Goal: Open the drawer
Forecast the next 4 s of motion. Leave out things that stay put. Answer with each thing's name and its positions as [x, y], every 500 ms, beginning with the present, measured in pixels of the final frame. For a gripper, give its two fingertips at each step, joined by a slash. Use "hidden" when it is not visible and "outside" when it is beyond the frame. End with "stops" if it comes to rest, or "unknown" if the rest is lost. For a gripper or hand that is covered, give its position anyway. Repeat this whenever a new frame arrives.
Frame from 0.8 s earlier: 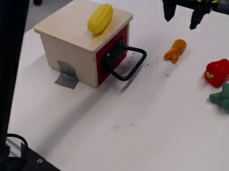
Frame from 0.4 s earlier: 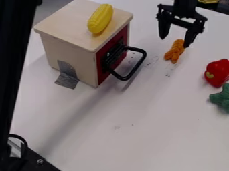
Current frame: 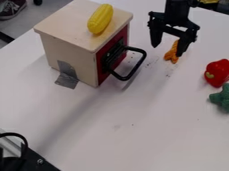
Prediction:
red-fronted wooden drawer with black handle: [96, 49] [96, 49] [96, 49] [97, 49] [103, 51] [113, 55] [123, 59] [125, 60] [126, 60]
black robot gripper: [155, 47]/[178, 57] [143, 58]/[164, 69] [132, 69]/[150, 80] [131, 75]/[142, 83] [139, 79]/[145, 82] [152, 85]/[158, 88] [164, 90]/[171, 93] [164, 77]/[179, 84] [164, 65]/[186, 75]

